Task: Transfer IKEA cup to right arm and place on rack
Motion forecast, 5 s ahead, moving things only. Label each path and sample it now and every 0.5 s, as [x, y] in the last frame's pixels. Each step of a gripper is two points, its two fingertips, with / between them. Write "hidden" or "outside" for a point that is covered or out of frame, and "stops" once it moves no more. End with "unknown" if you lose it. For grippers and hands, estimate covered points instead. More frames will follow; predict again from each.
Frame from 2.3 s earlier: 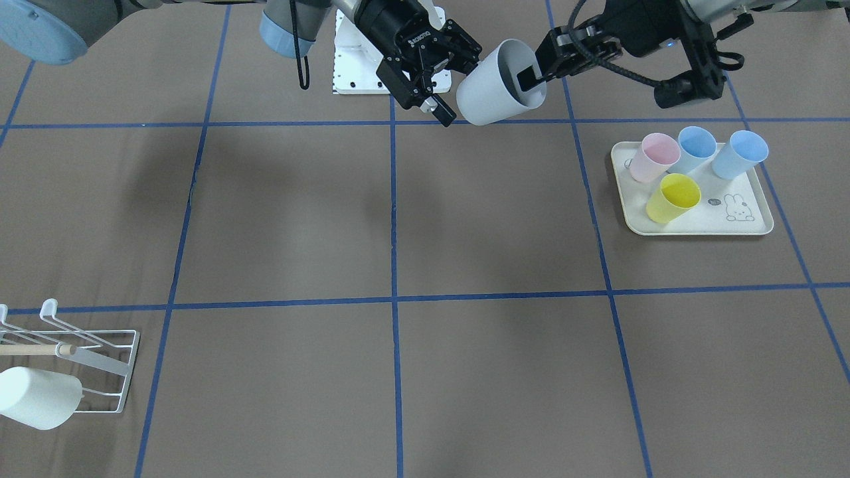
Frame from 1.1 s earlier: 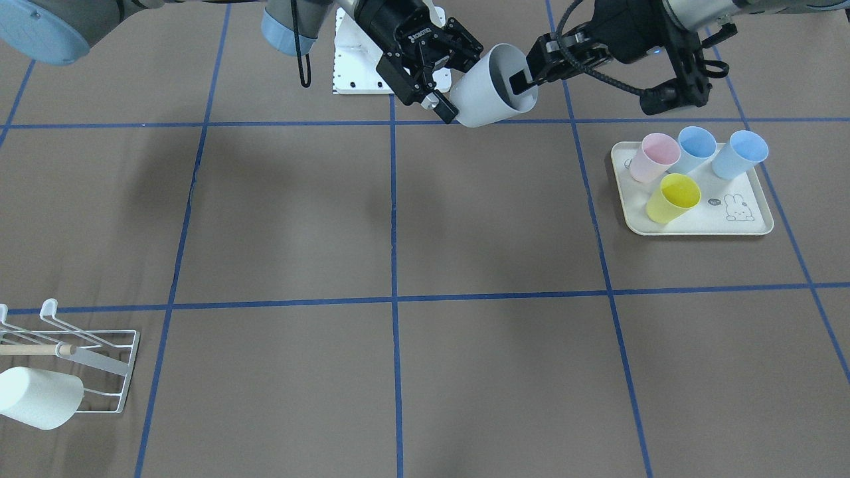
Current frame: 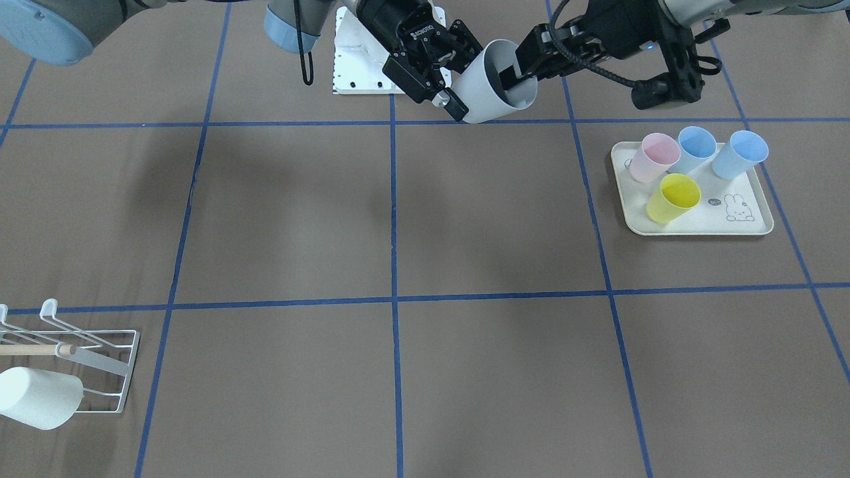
light grey cup: [491, 81] [459, 114] [427, 147] [394, 179] [287, 236] hidden hidden hidden hidden hidden hidden
robot's left gripper: [511, 83]/[506, 83] [549, 85]/[508, 82] [592, 106]/[554, 105] [639, 157]/[600, 155] [727, 203]/[682, 194] [790, 203]/[742, 191] [799, 196]/[752, 184] stops
robot's right gripper: [492, 95]/[464, 115] [485, 103]/[458, 122] [459, 130]/[430, 147] [397, 182]/[361, 195] [291, 227]/[252, 239] [158, 266]/[113, 286] [13, 291]/outside outside outside outside outside

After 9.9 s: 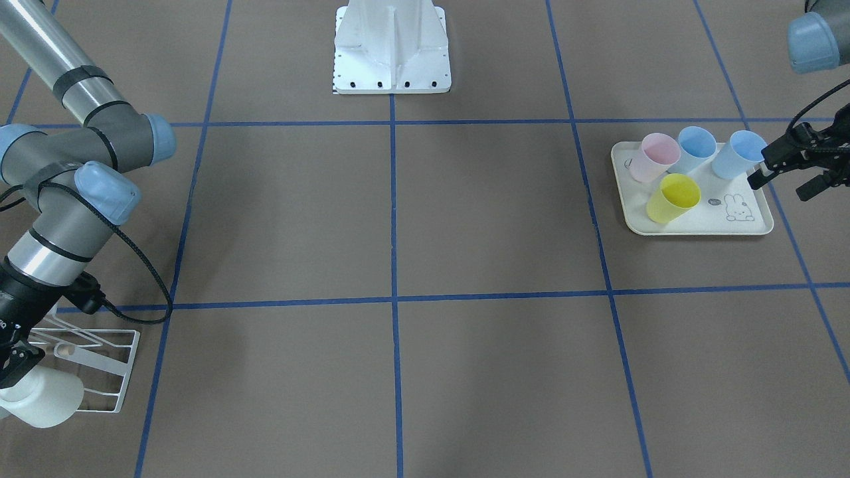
yellow cup: [673, 198] [673, 198] [673, 198] [673, 198] [673, 198] [673, 198] [673, 198] [673, 198] [673, 198] [667, 196] [653, 191]
robot's left gripper: [797, 197]/[752, 185] [797, 197]/[752, 185] [799, 194]/[752, 181] [834, 195]/[778, 186] [776, 200]/[723, 192] [744, 193]/[696, 189] [734, 197]/[688, 195] [721, 195]/[679, 191] [704, 195]/[687, 193] [690, 190]/[689, 190] [706, 188]/[705, 188]
robot's right gripper: outside outside outside [53, 342]/[13, 385] [154, 300]/[87, 334] [195, 267]/[126, 293] [212, 256]/[145, 280] [213, 254]/[146, 278] [213, 254]/[146, 278] [217, 253]/[150, 278] [239, 250]/[174, 281]

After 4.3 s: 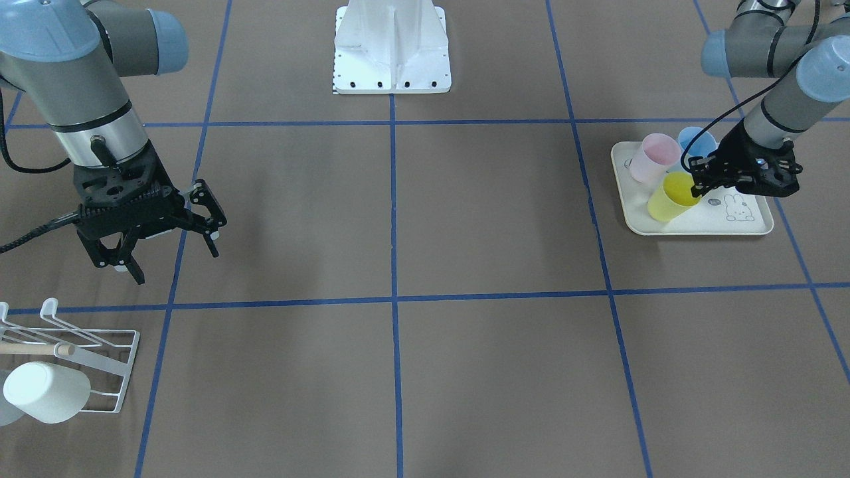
yellow cup: [673, 198] [659, 193] [645, 188] [631, 183] [574, 149] [546, 120] [522, 94] [506, 86] [492, 82] [483, 80] [479, 79]
robot's left gripper: [695, 194]/[693, 194] [692, 186]/[691, 186] [709, 191]/[708, 191] [660, 177]/[659, 177] [601, 140]/[601, 140] [570, 103]/[570, 103] [551, 81]/[550, 81] [535, 76]/[535, 77] [521, 73]/[521, 74] [511, 72]/[510, 72] [506, 71]/[505, 71]
robot's right gripper: [214, 254]/[147, 278] [227, 252]/[161, 279] [269, 242]/[205, 278] [325, 232]/[262, 269] [405, 176]/[360, 218] [451, 136]/[414, 177] [469, 109]/[432, 146] [475, 98]/[441, 134] stops

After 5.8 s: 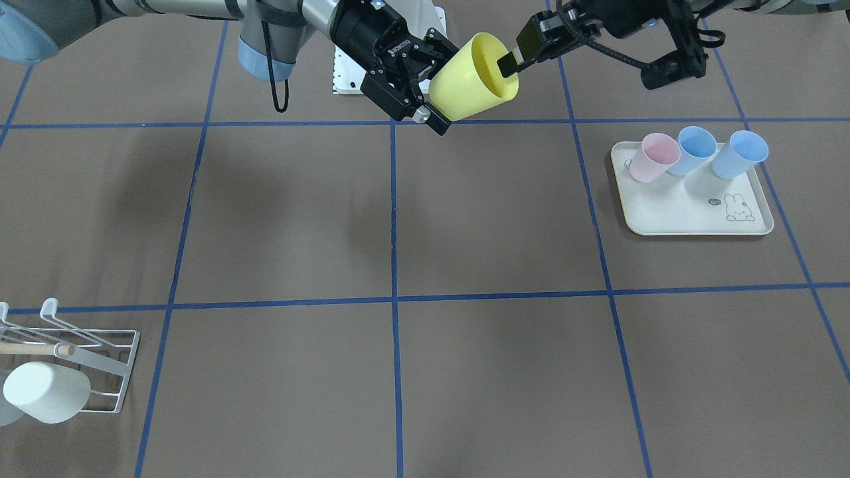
yellow cup: [473, 78] [472, 78] [470, 81] [466, 89] [461, 96] [427, 134] [357, 186] [269, 232] hidden hidden hidden
robot's left gripper: [503, 70]/[502, 70] [502, 71]/[501, 71] [501, 70]/[500, 71] [505, 68]/[492, 69] [530, 61]/[489, 57] [566, 100]/[526, 90] [639, 169]/[599, 164] [695, 190]/[648, 186] [712, 186]/[665, 181] [752, 189]/[701, 180] [758, 187]/[708, 178]
robot's right gripper: [478, 99]/[448, 128] [477, 99]/[448, 127] [477, 102]/[452, 127] [476, 106]/[452, 126] [472, 111]/[448, 131] [438, 152]/[409, 171] [363, 200]/[323, 217] [265, 240]/[217, 262] [108, 266]/[44, 286] outside outside

